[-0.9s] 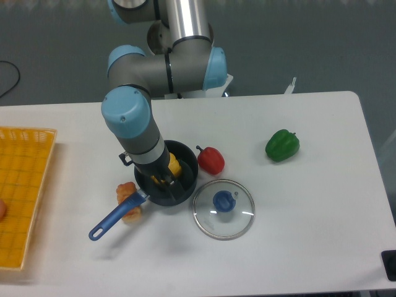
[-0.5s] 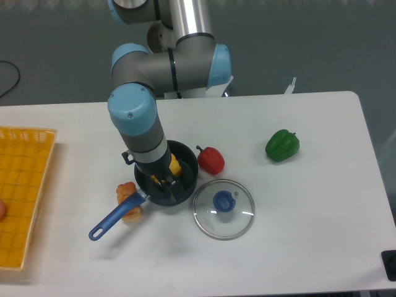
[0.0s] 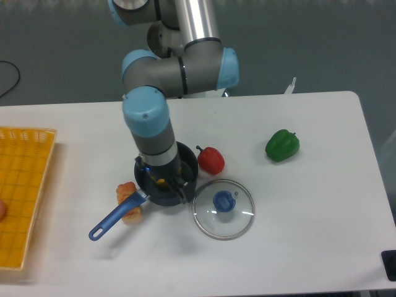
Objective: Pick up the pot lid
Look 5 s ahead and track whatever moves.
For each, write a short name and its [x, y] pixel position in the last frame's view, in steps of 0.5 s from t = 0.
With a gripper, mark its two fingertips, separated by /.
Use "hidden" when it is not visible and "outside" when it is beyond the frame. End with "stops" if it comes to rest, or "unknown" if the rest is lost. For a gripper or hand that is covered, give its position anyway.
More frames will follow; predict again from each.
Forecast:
glass pot lid with blue knob: [223, 209] [223, 209] [223, 209] [223, 209] [223, 209] [223, 209] [224, 209] [224, 210] [216, 201] [209, 195] [207, 193]
dark saucepan with blue handle: [161, 178] [161, 178] [161, 178] [161, 178] [161, 178] [161, 178] [161, 178] [161, 178] [158, 175] [155, 172] [154, 171]
yellow bell pepper: [166, 169] [166, 169] [166, 169] [166, 169] [166, 169] [166, 169] [166, 169] [166, 169] [162, 166] [154, 163] [150, 162]
gripper: [185, 203]/[159, 183] [216, 204]/[187, 187] [242, 208]/[218, 186] [243, 214]/[220, 191] [240, 215]/[217, 192] [236, 216]/[213, 193] [233, 213]/[217, 197] [233, 215]/[218, 200] [225, 204]/[211, 188] [214, 196]/[200, 180] [217, 196]/[203, 180]

